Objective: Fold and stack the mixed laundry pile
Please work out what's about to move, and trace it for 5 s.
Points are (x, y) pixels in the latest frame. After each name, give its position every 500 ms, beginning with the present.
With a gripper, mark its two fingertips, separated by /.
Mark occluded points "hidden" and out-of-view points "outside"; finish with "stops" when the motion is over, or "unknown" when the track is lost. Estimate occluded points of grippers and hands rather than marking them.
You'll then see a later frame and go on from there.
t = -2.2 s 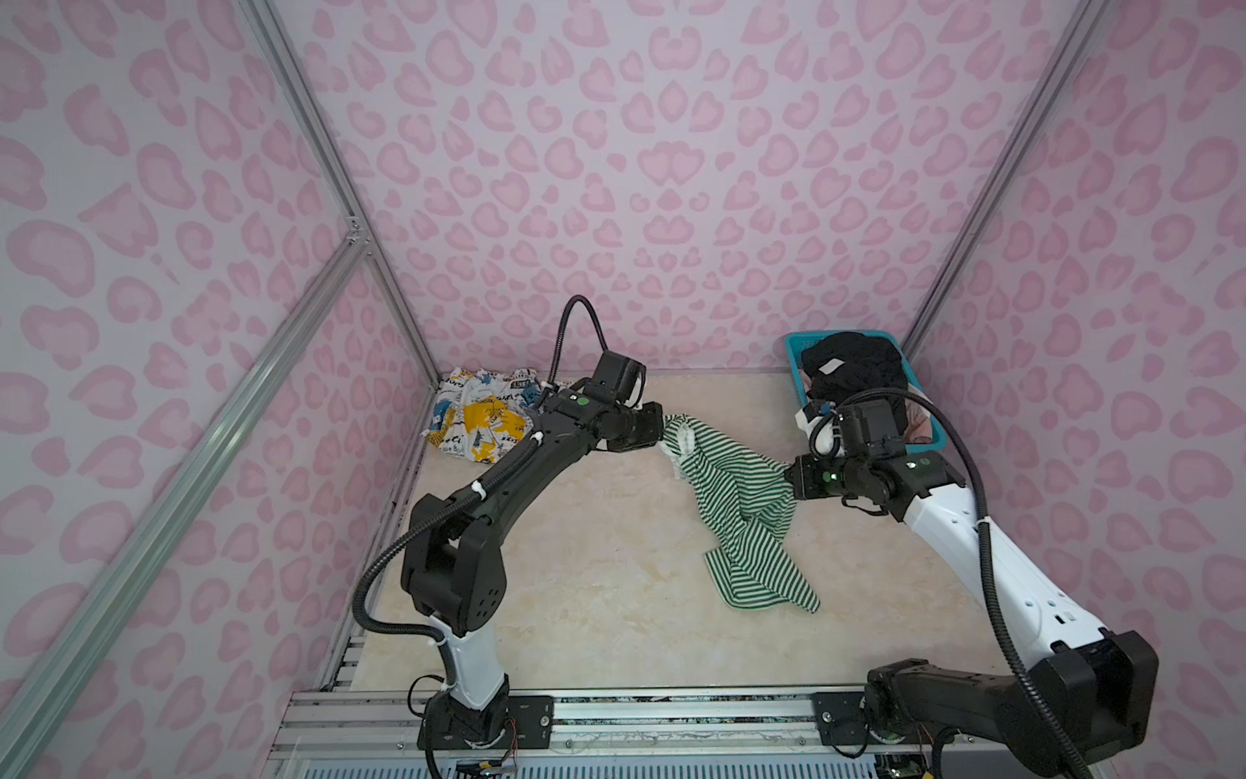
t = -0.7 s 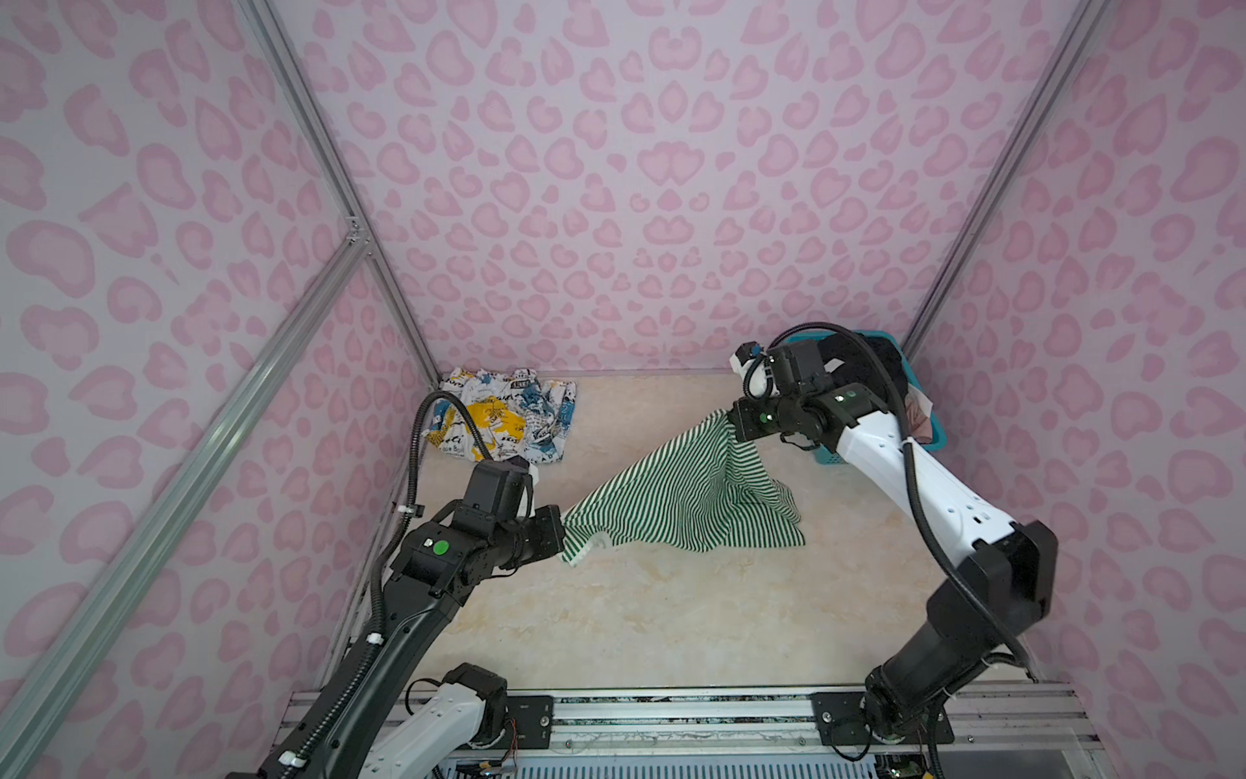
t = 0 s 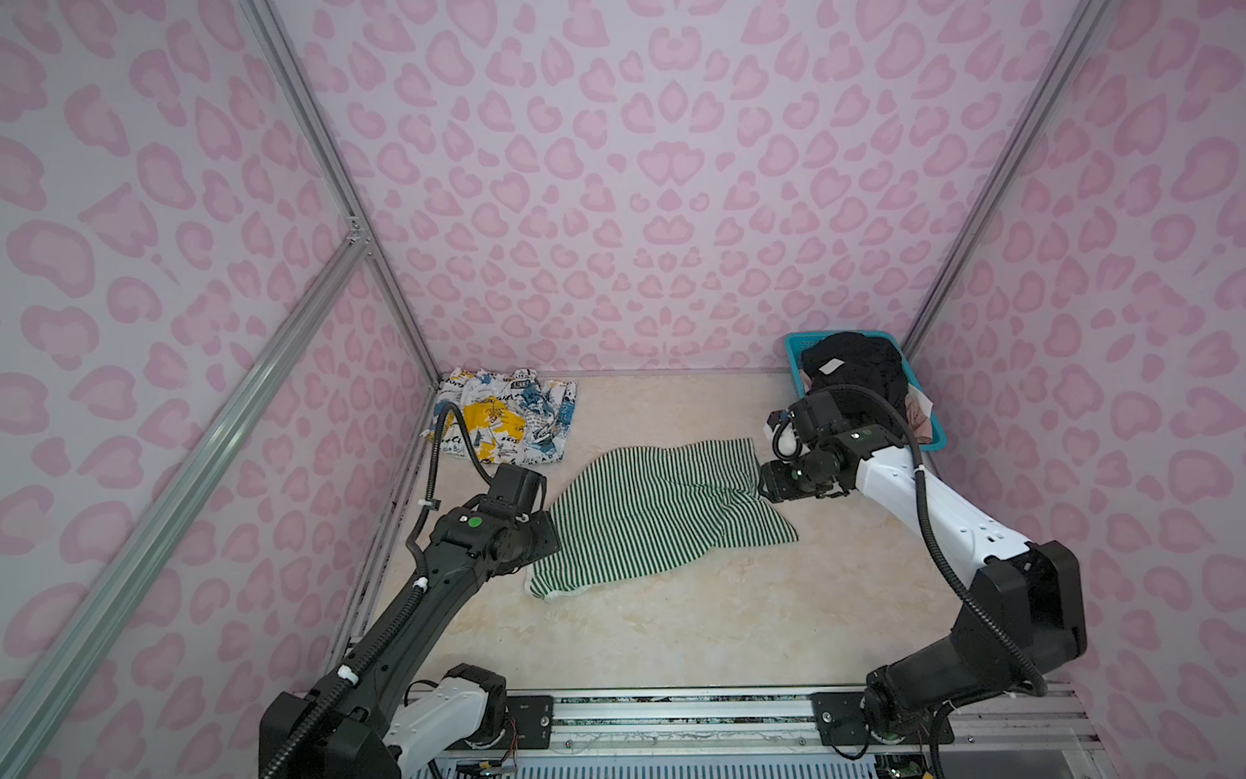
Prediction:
green and white striped tank top: (658, 508) (658, 508) (667, 508) (681, 510) (681, 526) (681, 526) (681, 526) (683, 527) stops
robot's left gripper: (522, 552)/(553, 538) (532, 600)/(557, 583) (553, 546)/(554, 545) (532, 531)/(533, 531) (525, 519)/(551, 506) (584, 558)/(606, 551) (602, 559)/(619, 554) (600, 561)/(617, 554) (596, 578)/(616, 569) (599, 607)/(613, 601) (595, 589)/(612, 582)
robot's right gripper: (761, 490)/(785, 486) (767, 536)/(791, 539) (781, 519)/(782, 519) (813, 495)/(813, 495) (792, 507)/(814, 508) (788, 528)/(806, 531) (786, 525)/(795, 528) (794, 520)/(794, 520) (797, 536)/(797, 537) stops

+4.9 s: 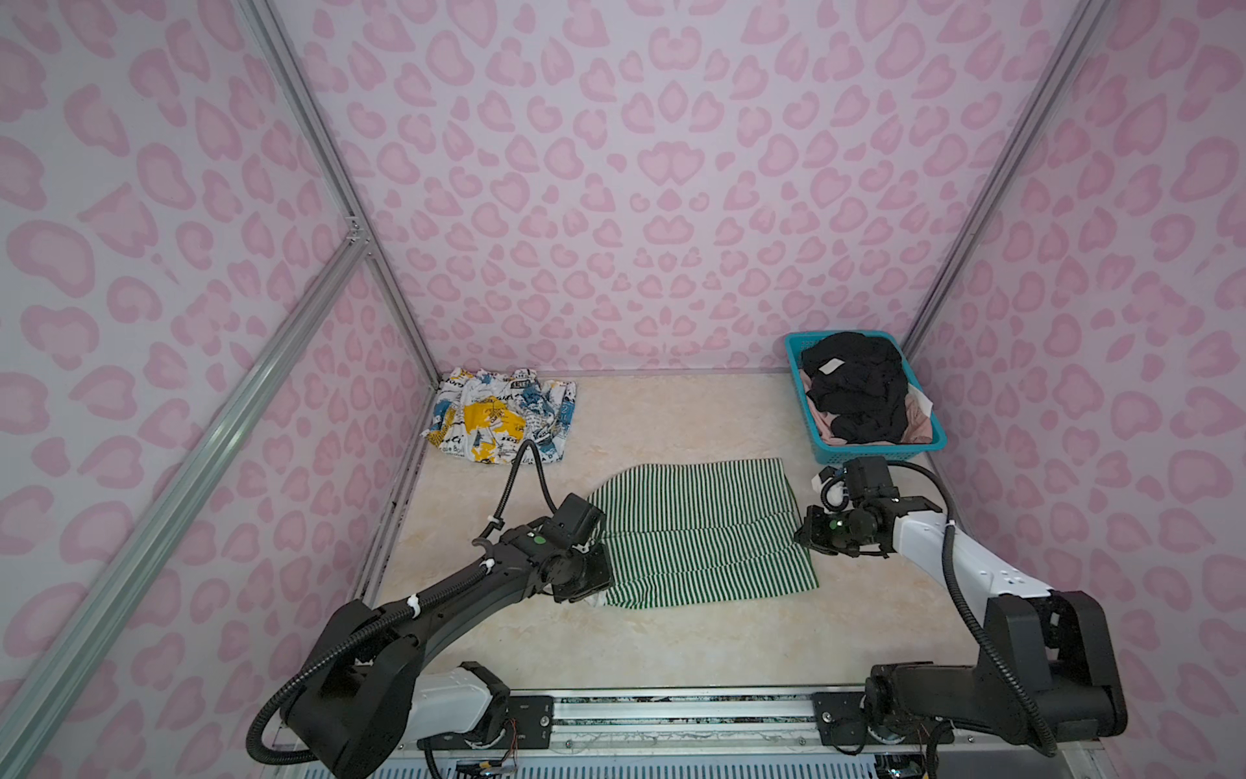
green and white striped tank top: (687, 536) (687, 536) (686, 527) (698, 502) (700, 479) (666, 496) (666, 522) (666, 547) stops
robot's left gripper: (597, 586)/(613, 579) (597, 589)/(612, 583) (609, 579)/(610, 579) (580, 469)/(581, 468) (567, 441)/(568, 441) (559, 375)/(560, 374) (572, 445)/(572, 445) (569, 557)/(591, 545) (568, 538)/(589, 527) stops
robot's right gripper: (795, 537)/(796, 538) (795, 538)/(795, 538) (796, 533)/(797, 533) (810, 465)/(811, 465) (818, 435)/(818, 434) (795, 368)/(795, 368) (791, 425)/(791, 425) (789, 551)/(802, 554) (791, 553)/(809, 557) (783, 561)/(799, 566) (792, 594)/(803, 598)

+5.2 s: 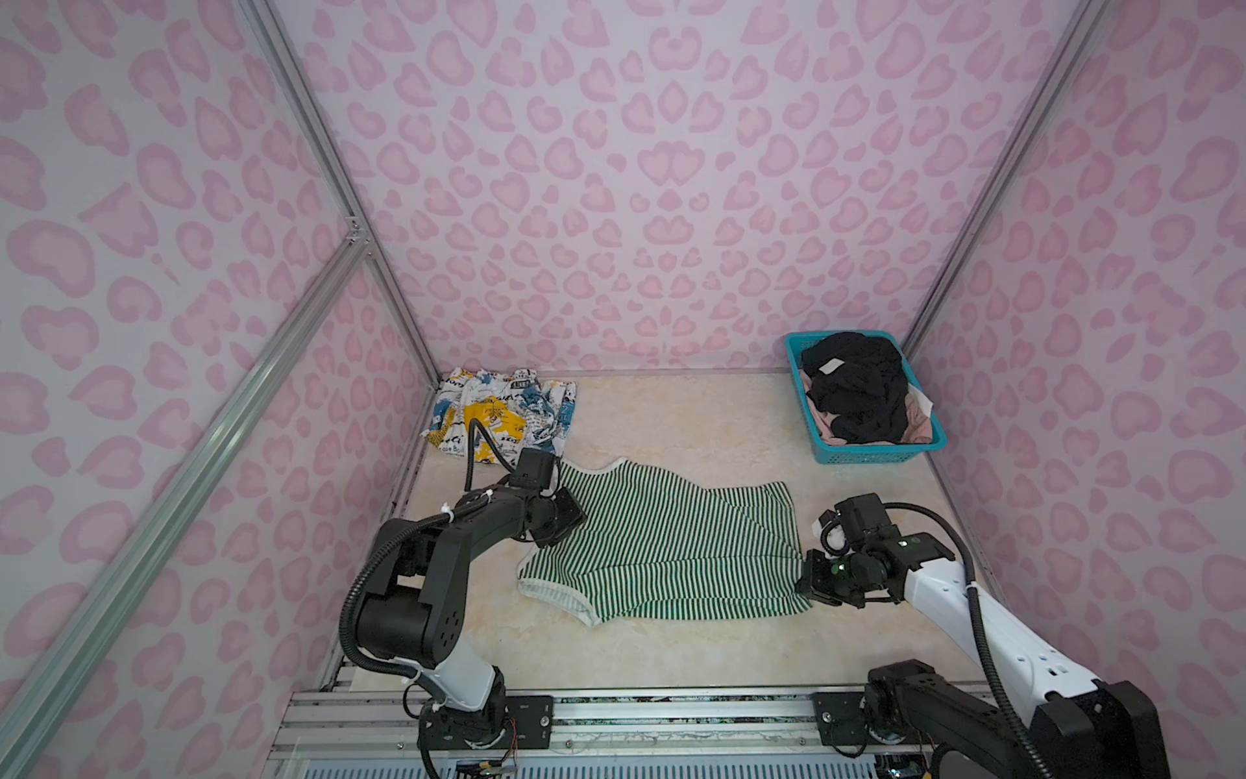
green and white striped tank top: (664, 547) (658, 547) (662, 554) (664, 557) (664, 557) (664, 557) (664, 553) (679, 528) stops
robot's left gripper: (570, 530)/(585, 518) (548, 532)/(563, 517) (544, 519)/(560, 506) (536, 542)/(553, 529) (534, 560)/(550, 546) (532, 562)/(548, 547) (527, 564)/(544, 550) (521, 575)/(538, 560) (535, 573)/(554, 556) (529, 591)/(546, 575) (532, 550)/(533, 549)
robot's right gripper: (796, 588)/(797, 589) (795, 592)/(796, 592) (792, 565)/(818, 574) (780, 507)/(790, 511) (783, 513)/(795, 517) (781, 525)/(787, 527) (783, 487)/(783, 487) (792, 441)/(793, 442) (784, 442)/(785, 442) (787, 445)/(788, 445) (794, 429)/(795, 429)

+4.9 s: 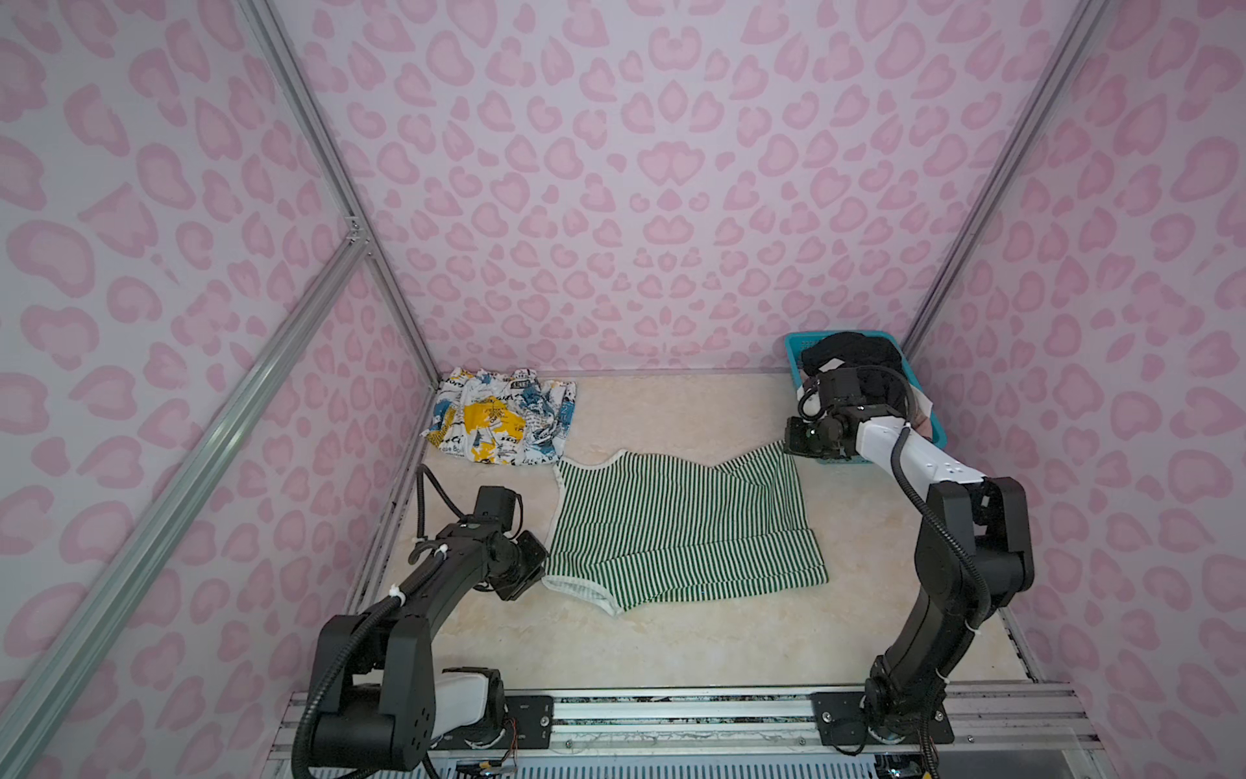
green and white striped tank top: (679, 528) (664, 518) (660, 522) (660, 522) (660, 520) (664, 506) (671, 541) stops
robot's left gripper: (542, 573)/(543, 572) (511, 571)/(512, 570) (507, 576)/(508, 575) (511, 572)/(512, 571) (511, 573)/(512, 571) (512, 541)/(513, 540) (515, 562)/(518, 558) (503, 559)/(527, 541) (565, 621)/(592, 606) (591, 621)/(602, 612) (587, 609)/(589, 608)
robot's right gripper: (788, 442)/(789, 443) (786, 405)/(799, 407) (794, 539)/(814, 540) (786, 570)/(801, 574) (783, 557)/(785, 558) (811, 506)/(813, 506) (807, 614)/(823, 623) (803, 624)/(824, 634) (796, 625)/(819, 634) (801, 624)/(805, 625) (804, 598)/(806, 599)

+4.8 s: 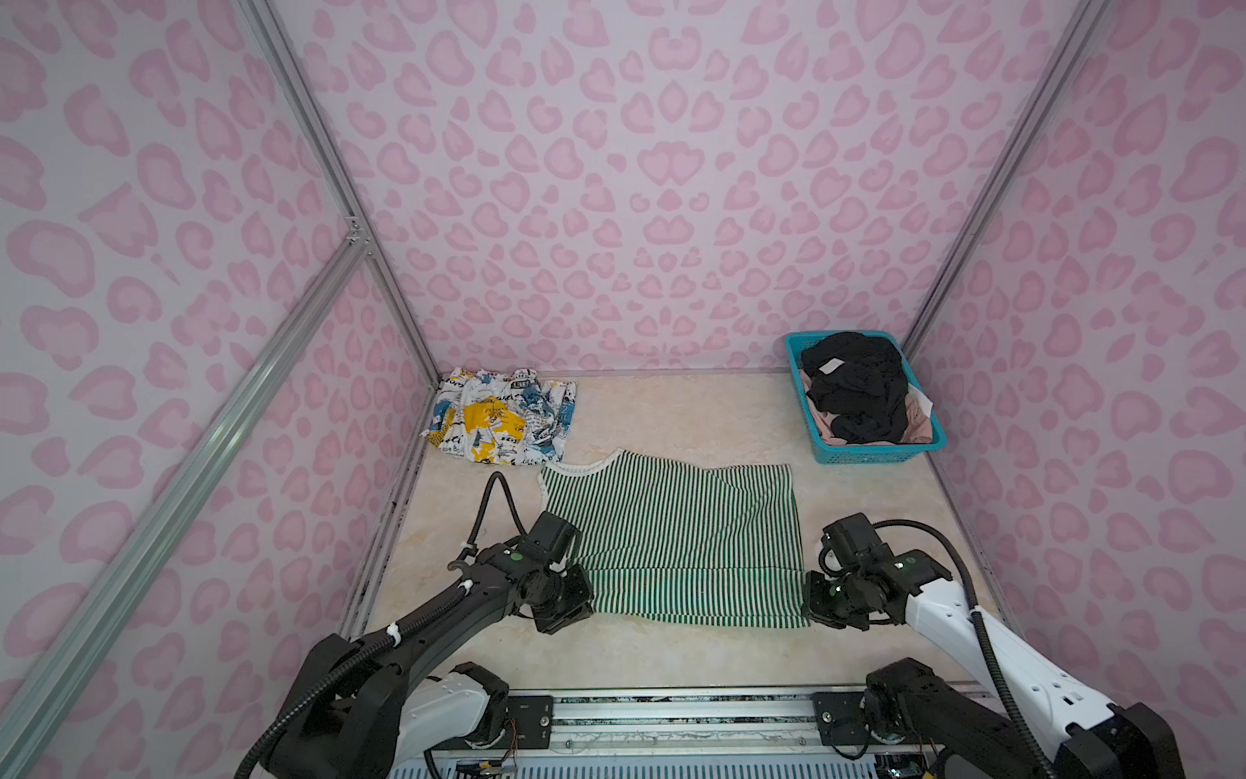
green and white striped tank top: (672, 541) (672, 526) (670, 506) (681, 364) (668, 489) (676, 551) stops
robot's left gripper: (590, 613)/(591, 612) (583, 592)/(585, 592) (571, 484)/(572, 483) (561, 347)/(563, 346) (575, 565)/(576, 564) (587, 566)/(588, 565) (592, 564)/(593, 563) (587, 576)/(588, 576) (600, 571)/(602, 570) (574, 554)/(604, 543) (527, 606)/(555, 593)
robot's right gripper: (802, 612)/(804, 612) (809, 561)/(810, 561) (800, 458)/(801, 458) (806, 309)/(807, 309) (791, 532)/(792, 532) (800, 561)/(801, 561) (799, 573)/(799, 573) (807, 576)/(807, 576) (810, 594)/(811, 595) (799, 563)/(806, 566) (798, 563)/(817, 568)

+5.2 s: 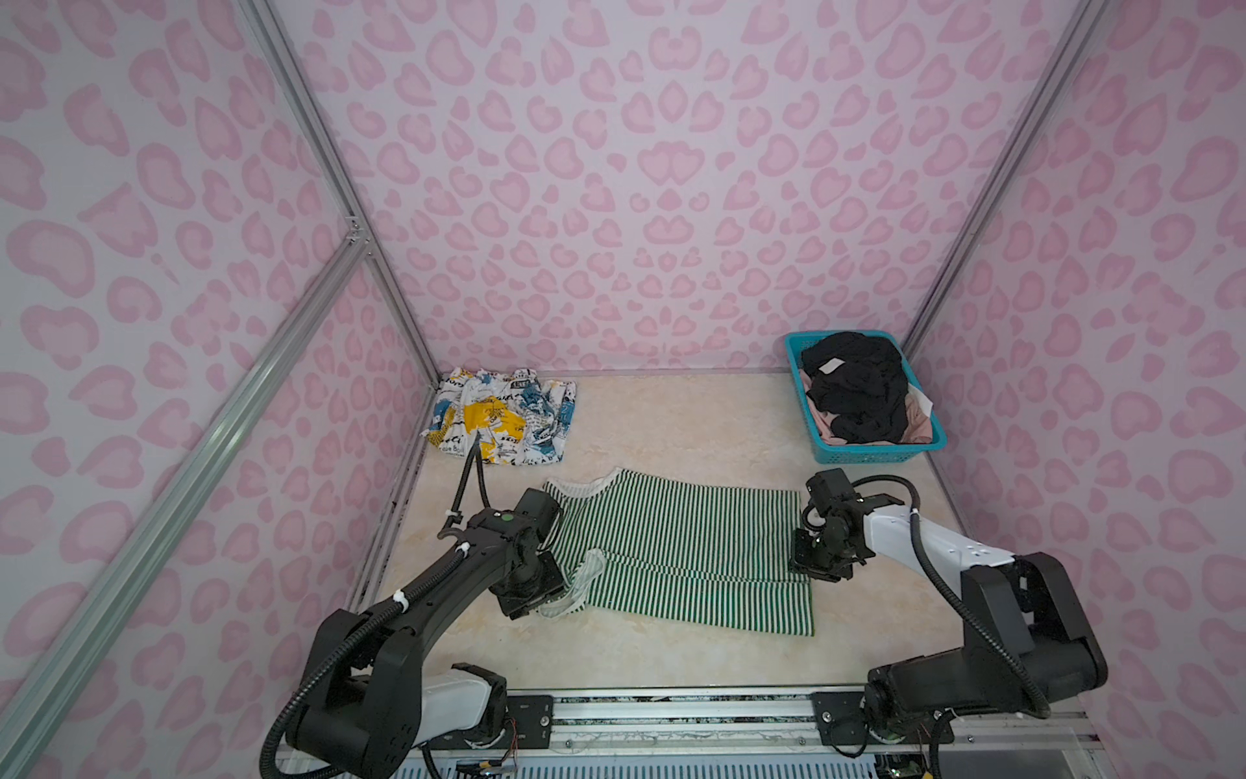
robot's left gripper: (529, 611)/(553, 597) (540, 591)/(541, 590) (509, 581)/(509, 580) (486, 585)/(509, 572) (540, 563)/(561, 554) (607, 577)/(618, 573) (602, 553)/(604, 552) (583, 521)/(587, 520) (569, 540)/(571, 539) (564, 559)/(565, 558) (564, 523)/(578, 516)
robot's right gripper: (789, 569)/(806, 573) (784, 563)/(799, 568) (788, 554)/(802, 558) (791, 547)/(805, 550) (789, 531)/(802, 531) (793, 566)/(799, 567) (793, 565)/(797, 566) (792, 532)/(799, 533) (776, 527)/(783, 528) (782, 545)/(789, 546) (779, 519)/(794, 520)

